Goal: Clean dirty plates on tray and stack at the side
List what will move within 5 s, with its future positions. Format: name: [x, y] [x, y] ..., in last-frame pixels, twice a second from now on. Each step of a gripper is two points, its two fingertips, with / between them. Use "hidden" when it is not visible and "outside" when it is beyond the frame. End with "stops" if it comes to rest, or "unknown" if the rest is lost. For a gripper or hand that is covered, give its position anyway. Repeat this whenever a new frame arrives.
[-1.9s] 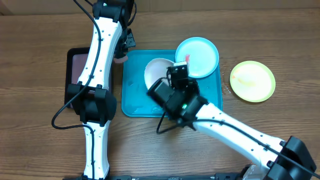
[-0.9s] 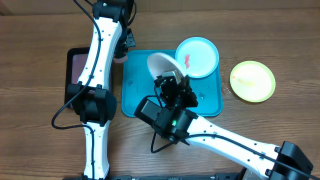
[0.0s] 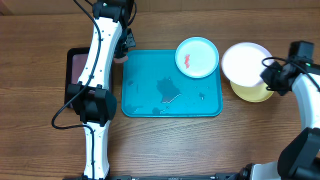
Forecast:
white plate: [247, 64] [253, 80] stops
light blue plate: [197, 57] [197, 57] [197, 57] [197, 57] [197, 57] [194, 62] [168, 87] [161, 92] [159, 93] [159, 87] [158, 79]
pink and green sponge: [120, 57] [123, 57] [124, 56] [126, 56] [126, 56] [126, 56] [126, 56] [126, 56] [126, 55] [131, 58] [137, 63]
robot's left gripper: [120, 52]/[120, 52] [122, 52]/[122, 52] [124, 51]/[124, 51] [125, 52]/[125, 52] [125, 51]/[125, 51] [125, 51]/[125, 51] [125, 51]/[125, 51] [125, 51]/[125, 51] [125, 51]/[125, 51] [127, 51]/[127, 51] [138, 62]/[138, 62]
robot's right gripper: [267, 80]/[267, 80] [271, 91]/[277, 96] [234, 60]/[244, 67] [210, 63]/[218, 67] [211, 71]/[217, 74] [214, 75]/[214, 75] [191, 94]/[191, 94] [174, 84]/[187, 82] [179, 86]/[184, 85] [182, 85]/[182, 85] [181, 83]/[181, 83]

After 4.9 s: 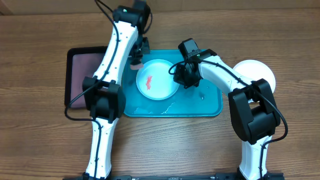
light blue plate: [158, 80] [158, 76] [158, 76] [159, 73] [159, 74] [158, 75] [158, 75] [158, 75] [158, 75] stops
pink and green sponge: [137, 62] [140, 64] [144, 76] [154, 78] [151, 75] [154, 80] [149, 78] [158, 76] [157, 74] [149, 75] [147, 79]
robot's left gripper: [135, 59]/[136, 59] [140, 61]/[140, 61] [145, 76]/[145, 76] [159, 80]/[159, 81] [142, 67]/[142, 67] [162, 78]/[162, 78] [144, 68]/[144, 68] [164, 77]/[164, 77] [154, 70]/[154, 70] [154, 79]/[154, 79] [163, 76]/[163, 76]

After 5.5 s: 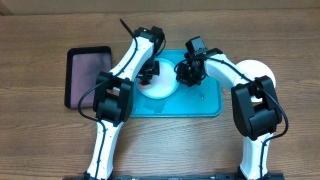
light blue plate: [158, 78] [159, 76] [157, 78] [158, 75] [157, 77] [158, 79] [168, 79] [187, 73] [199, 67] [207, 62] [199, 64]
pink and green sponge: [145, 82] [163, 81] [160, 83] [169, 80] [150, 78] [141, 68] [140, 58] stops
robot's left gripper: [146, 81]/[146, 81] [162, 77]/[162, 77] [154, 82]/[155, 82] [170, 78]/[170, 78] [144, 76]/[144, 76] [138, 64]/[138, 64] [141, 54]/[141, 54] stops
robot's right gripper: [181, 83]/[181, 83] [182, 82]/[182, 82] [179, 84]/[179, 84] [181, 83]/[181, 83] [179, 83]/[179, 83] [180, 83]/[180, 83] [192, 79]/[192, 79] [211, 78]/[211, 78] [223, 77]/[223, 77] stops

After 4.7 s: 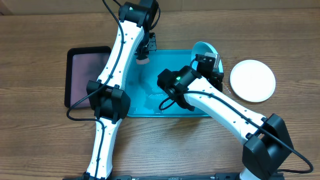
light blue plate: [207, 62] [194, 66] [191, 69] [252, 68] [254, 78] stops
pink and green sponge: [142, 58] [142, 58] [142, 58] [142, 58] [140, 59] [134, 58] [125, 60] [106, 68] [96, 78] [95, 84] [95, 84]
robot's left gripper: [142, 54]/[142, 54] [142, 54]/[143, 54] [143, 53]/[143, 53] [143, 53]/[143, 53] [142, 55]/[142, 55] [132, 52]/[133, 52] [131, 50]/[131, 50] [100, 64]/[100, 64] [81, 74]/[87, 68] [82, 69]/[87, 66] [83, 56]/[110, 42]
robot's right gripper: [224, 76]/[224, 76] [211, 79]/[211, 79] [215, 75]/[216, 75] [271, 84]/[271, 84] [269, 88]/[280, 100] [245, 69]/[262, 81] [230, 66]/[250, 77] [230, 66]/[250, 77] [230, 67]/[250, 78] [228, 68]/[251, 77] [243, 59]/[275, 65]

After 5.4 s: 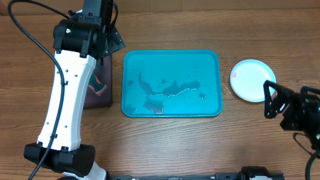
robot's left gripper: [84, 56]/[111, 43] [84, 56]/[111, 43] [85, 56]/[112, 43] [85, 56]/[112, 43] [85, 56]/[112, 43] [81, 46]/[108, 30] [79, 71]/[109, 67] [83, 100]/[111, 99] [84, 107]/[112, 106] stops
robot's right gripper: [259, 81]/[296, 85] [261, 65]/[300, 66] [231, 95]/[260, 90] [228, 103]/[255, 98] stops

